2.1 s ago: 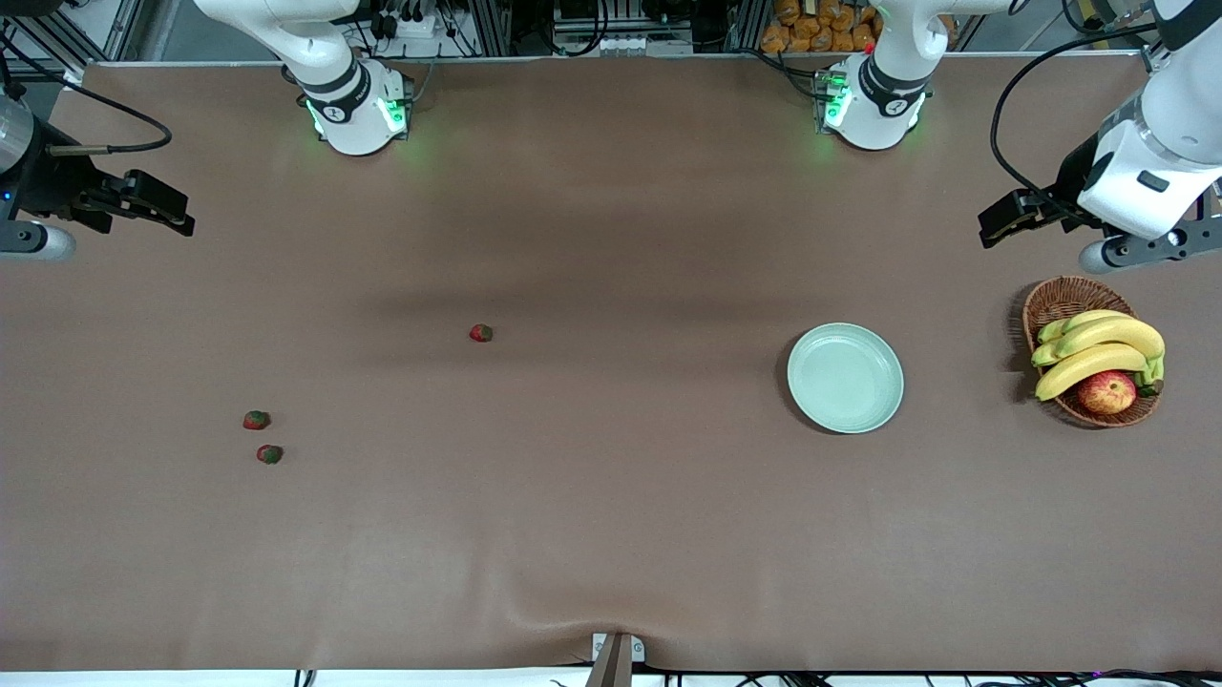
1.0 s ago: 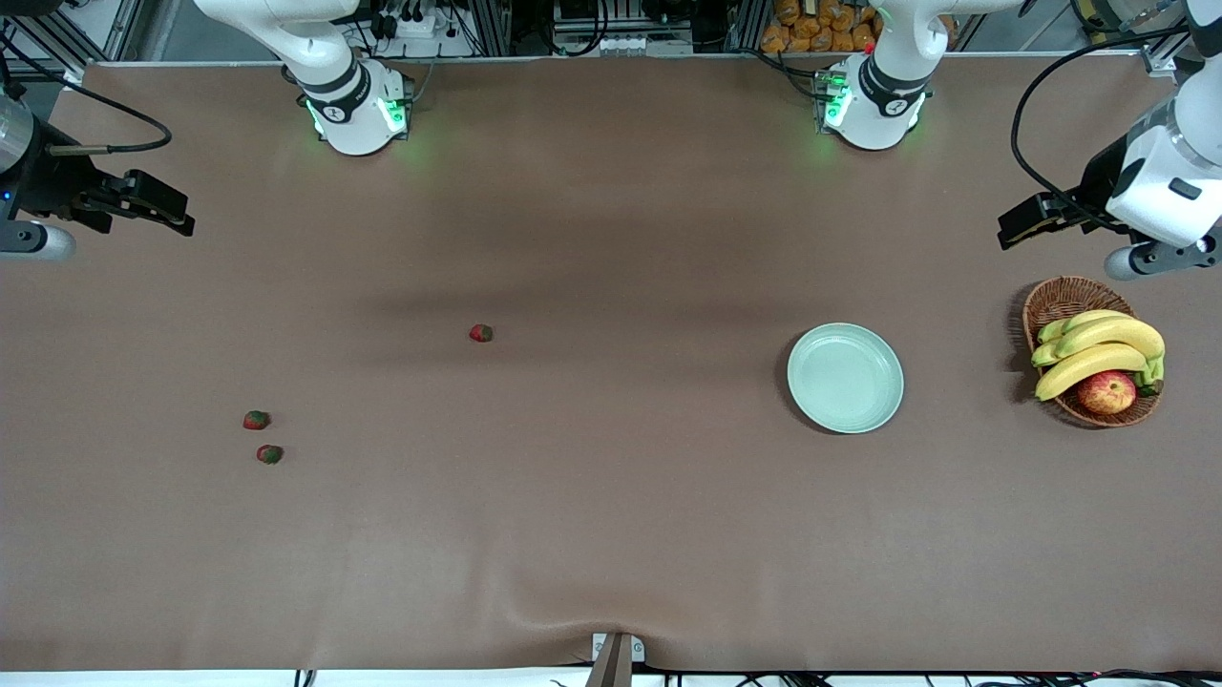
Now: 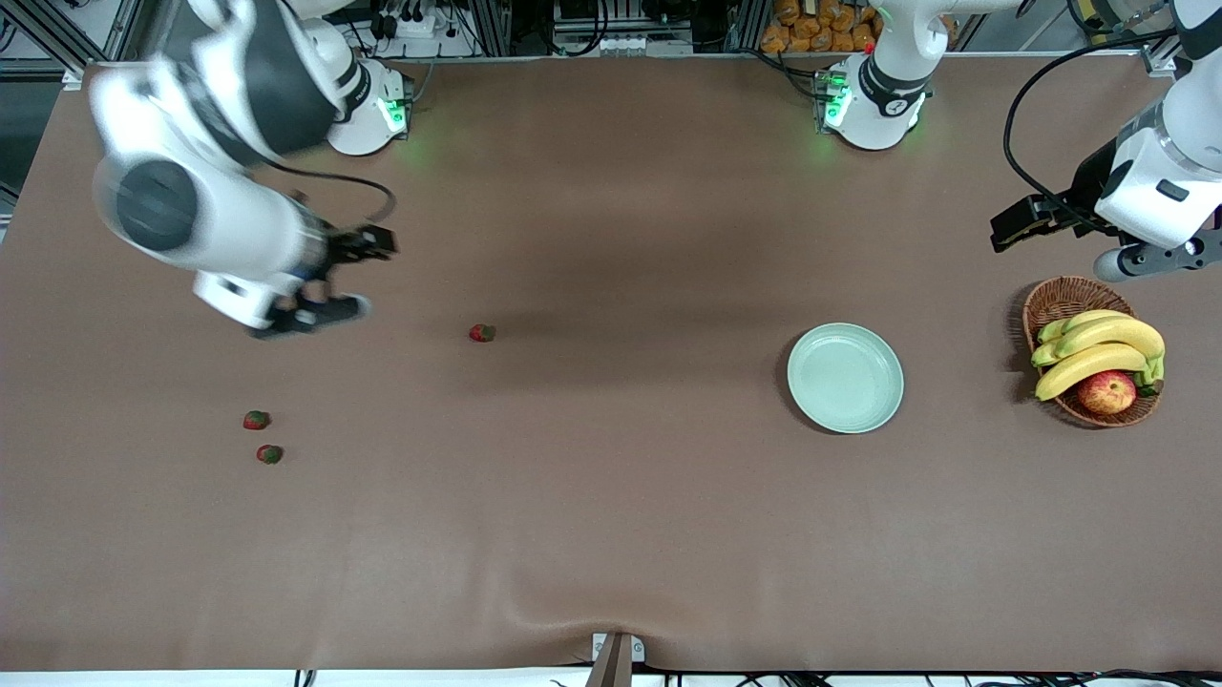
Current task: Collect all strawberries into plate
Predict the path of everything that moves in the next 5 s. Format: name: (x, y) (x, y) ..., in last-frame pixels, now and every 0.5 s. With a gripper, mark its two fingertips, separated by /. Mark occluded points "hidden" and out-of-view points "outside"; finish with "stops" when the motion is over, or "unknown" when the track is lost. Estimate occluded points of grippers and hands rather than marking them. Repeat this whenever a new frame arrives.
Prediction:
robot's left gripper: (997, 246)/(1071, 232) (993, 248)/(1067, 234) (991, 251)/(1064, 237) (987, 254)/(1059, 240) (984, 257)/(1055, 242) (982, 257)/(1053, 242) (979, 258)/(1049, 243) (977, 258)/(1047, 244) (975, 259)/(1044, 245) stops
robot's right gripper: (320, 268)/(383, 252) (390, 296)/(446, 278) (436, 324)/(486, 309) (459, 335)/(508, 325) (452, 332)/(499, 327) (451, 337)/(498, 333) (455, 336)/(498, 333) (472, 334)/(491, 332) (511, 334)/(531, 332) (591, 336)/(611, 334) (650, 352)/(670, 352)

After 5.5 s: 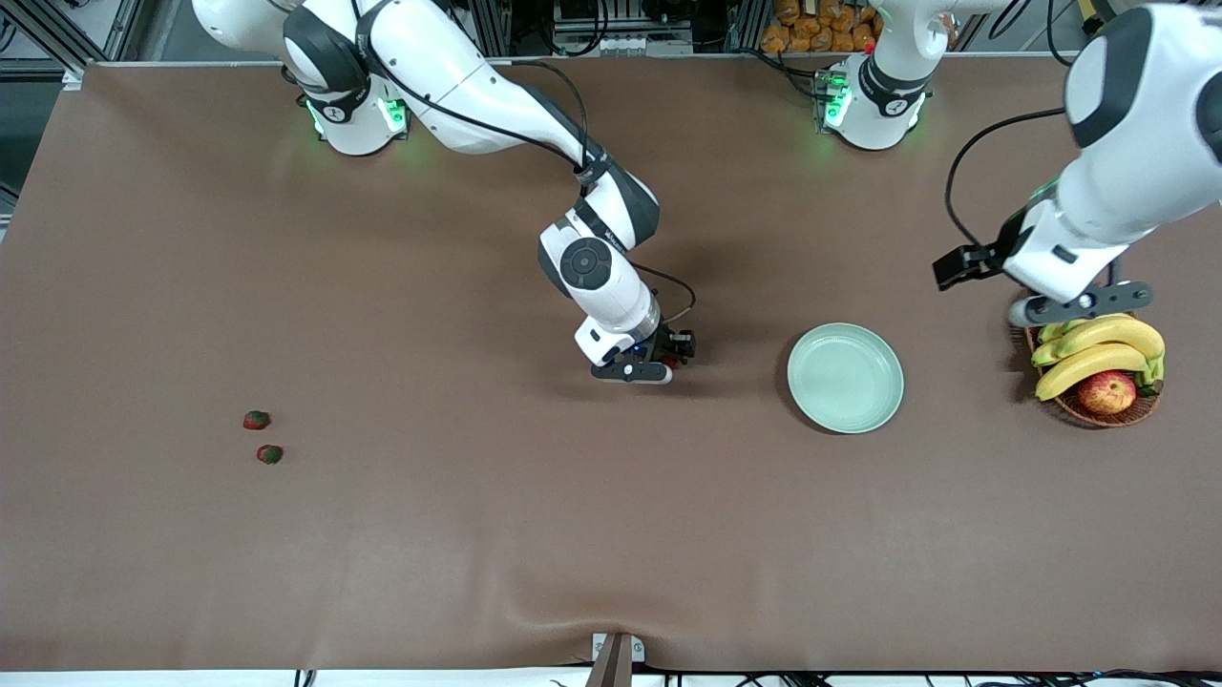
robot's left gripper: (941, 286)/(1007, 275) (895, 310)/(959, 304) (811, 334)/(869, 321) (745, 354)/(783, 317) (714, 381)/(732, 334) (682, 382)/(691, 334) (673, 379)/(682, 333) (666, 381)/(675, 335) (660, 381)/(668, 336) (658, 371)/(664, 343) (675, 380)/(678, 365)
robot's right gripper: (654, 358)/(685, 359) (616, 375)/(664, 380) (416, 436)/(470, 445) (243, 452)/(299, 458) (212, 452)/(267, 448) (227, 460)/(280, 444) (239, 461)/(290, 445) (235, 460)/(286, 446) (243, 460)/(286, 447) (248, 459)/(283, 449) (257, 457)/(274, 452)

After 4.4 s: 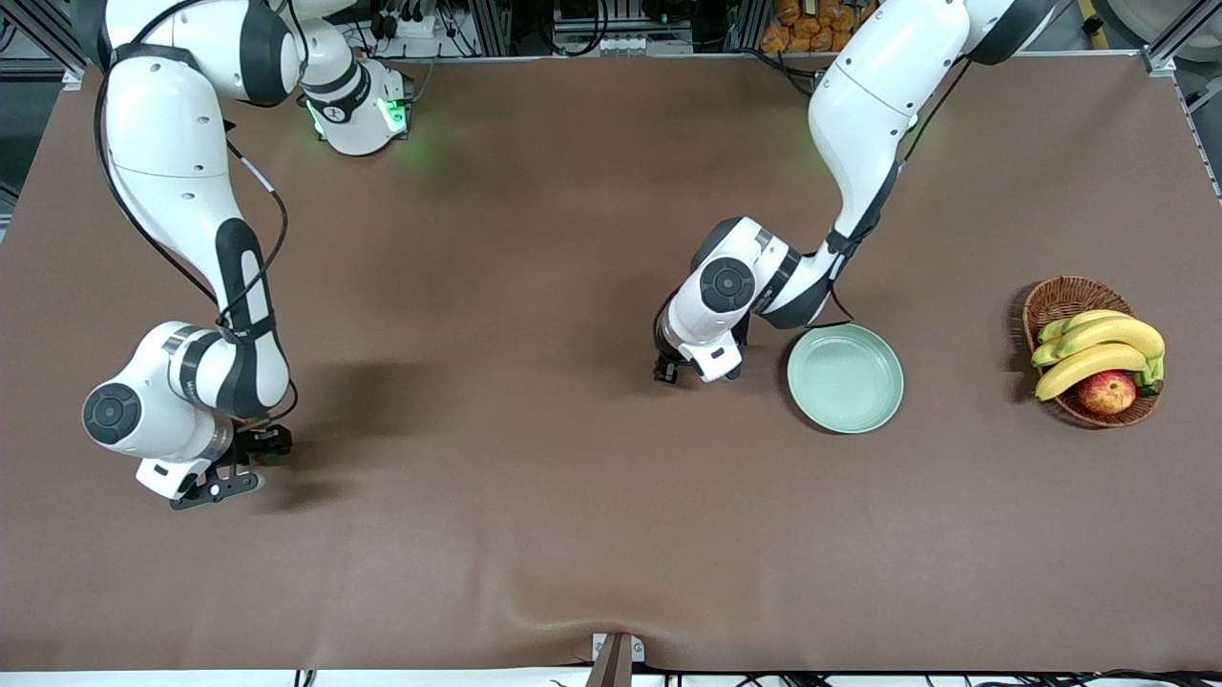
red strawberry: hidden hidden (785, 376) (829, 381) (869, 384) (871, 384) hidden hidden hidden hidden (855, 387)
strawberry with green top: (269, 454) hidden hidden hidden hidden hidden hidden hidden (621, 357) stops
robot's left gripper: (658, 373)/(664, 341) (669, 378)/(672, 362) (748, 387)/(754, 371) (827, 386)/(836, 372) (868, 390)/(878, 377) (859, 388)/(870, 375) (854, 387)/(865, 375) (840, 400)/(871, 367) (810, 395)/(848, 356) (701, 376)/(728, 330) (643, 388)/(659, 340)
robot's right gripper: (246, 459)/(284, 448) (256, 457)/(274, 452) (300, 470)/(318, 463) (434, 454)/(452, 447) (544, 403)/(562, 397) (620, 350)/(637, 345) (612, 361)/(634, 355) (566, 377)/(617, 369) (406, 401)/(462, 412) (270, 409)/(324, 431) (211, 396)/(260, 420)

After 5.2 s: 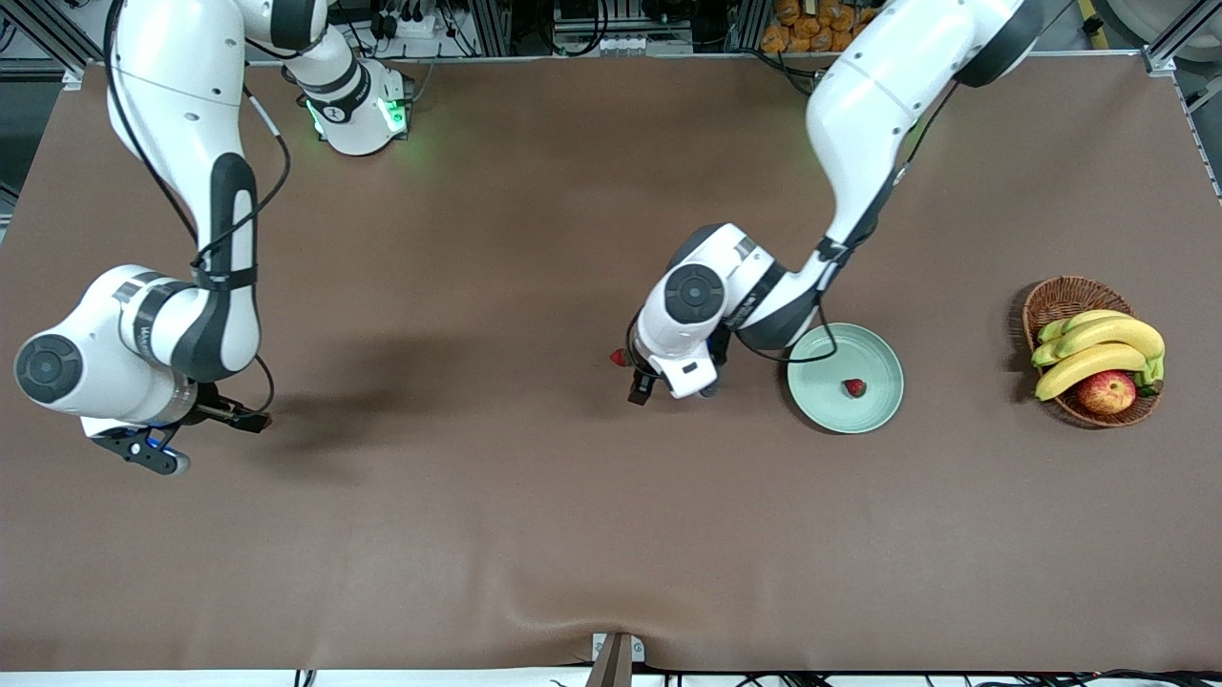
strawberry with green top: (621, 357) hidden (621, 357) hidden hidden hidden (808, 384) (871, 386) (900, 387) stops
strawberry with green top: hidden (256, 420) (256, 420) (256, 420) (256, 420) (256, 420) (256, 420) (256, 420) hidden hidden (545, 397)
robot's left gripper: (635, 390)/(649, 343) (619, 377)/(628, 330) (622, 375)/(631, 332) (619, 373)/(624, 346) (628, 385)/(631, 369) (721, 399)/(727, 383) (816, 398)/(825, 384) (867, 396)/(878, 383) (893, 396)/(905, 385) stops
robot's right gripper: (212, 398)/(260, 420) (211, 412)/(255, 433) (217, 411)/(256, 434) (230, 413)/(268, 434) (235, 410)/(273, 431) (238, 409)/(274, 430) (241, 410)/(274, 428) (254, 416)/(268, 423) (321, 433)/(336, 439) (450, 427)/(465, 432) (541, 393)/(556, 397)

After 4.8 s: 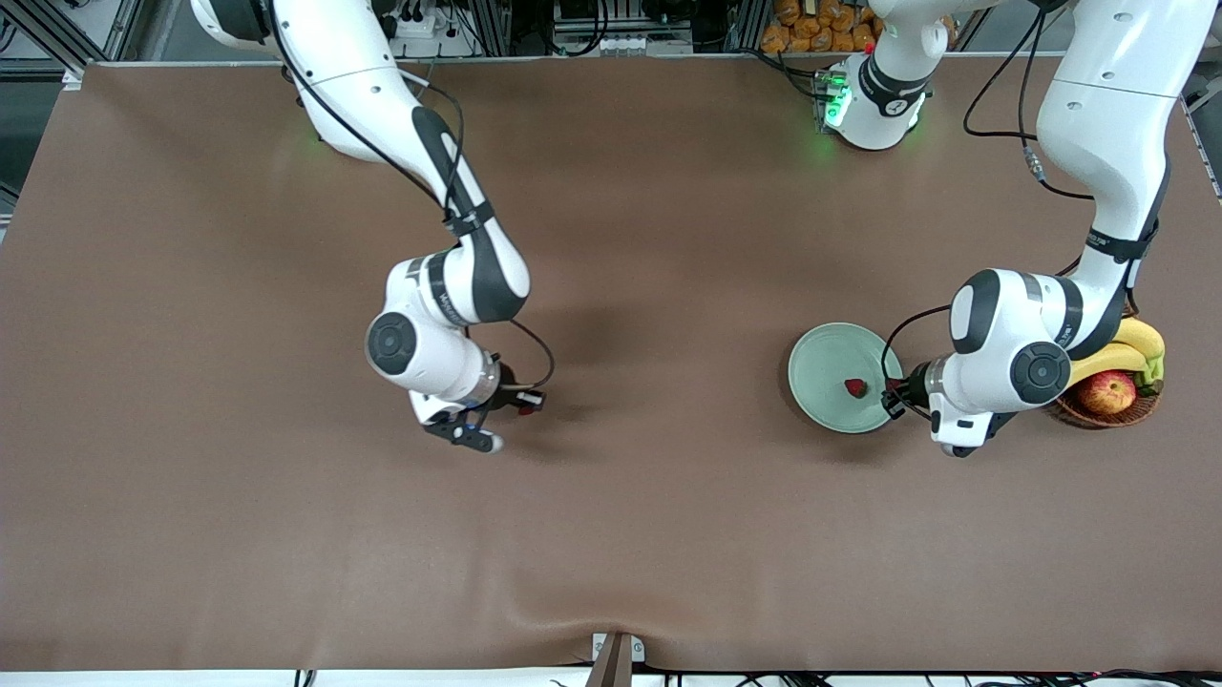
strawberry with green top: (897, 387) (897, 387) (893, 385) (888, 385) hidden (873, 389) stops
strawberry with green top: (525, 406) (577, 379) (605, 363) hidden (607, 363) (607, 363) (607, 363) hidden hidden hidden hidden
robot's left gripper: (887, 397)/(900, 386) (887, 395)/(899, 385) (885, 394)/(897, 384) (874, 397)/(894, 381) (823, 407)/(859, 372) (713, 380)/(749, 342) (620, 364)/(664, 338) (590, 368)/(638, 358) (577, 365)/(624, 358) (585, 367)/(620, 362) (592, 366)/(614, 363)
robot's right gripper: (525, 400)/(541, 405) (583, 370)/(599, 373) (601, 358)/(620, 362) (526, 373)/(573, 382) (375, 371)/(429, 376) (243, 336)/(306, 329) (158, 290)/(229, 281) (119, 270)/(192, 260) (106, 257)/(180, 246) (101, 250)/(175, 242) (100, 248)/(174, 244)

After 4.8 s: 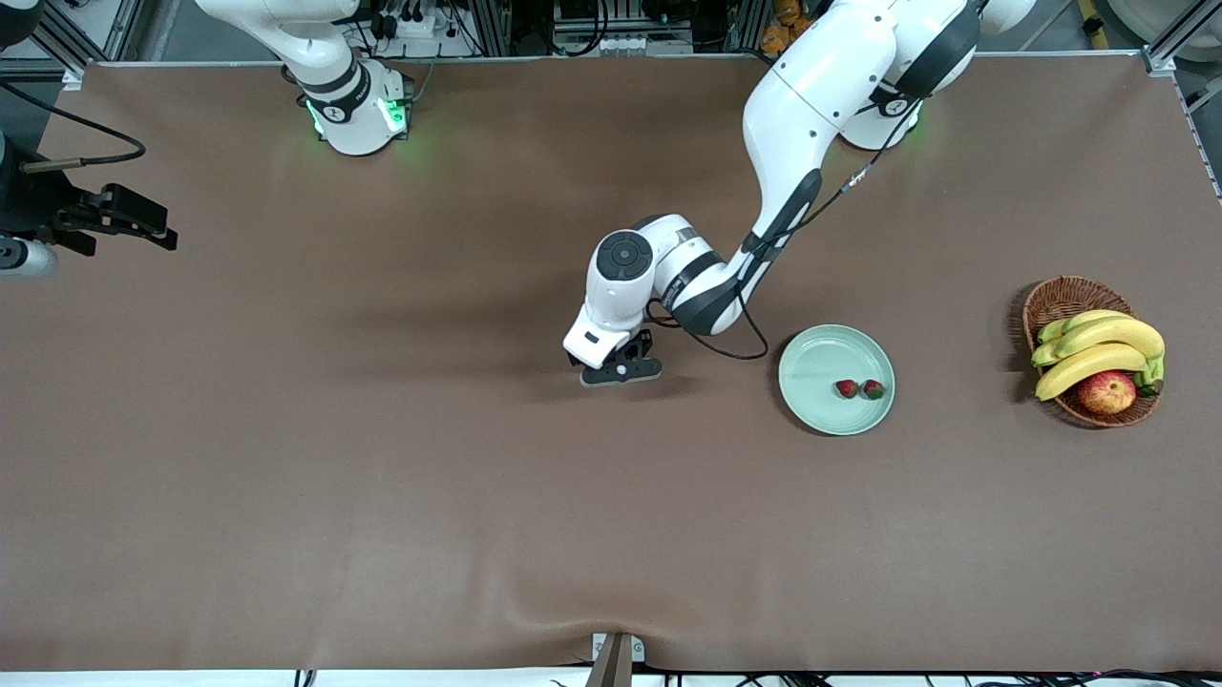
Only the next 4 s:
robot's left gripper: (586, 367)/(620, 362) (594, 365)/(610, 363) (644, 393)/(661, 388) (774, 402)/(792, 396) (808, 396)/(825, 390) (813, 403)/(848, 389) (861, 412)/(921, 388) (917, 350)/(988, 338) (976, 298)/(1052, 291)
robot's right gripper: (100, 249)/(174, 243) (98, 248)/(172, 245) (78, 248)/(153, 246) stops

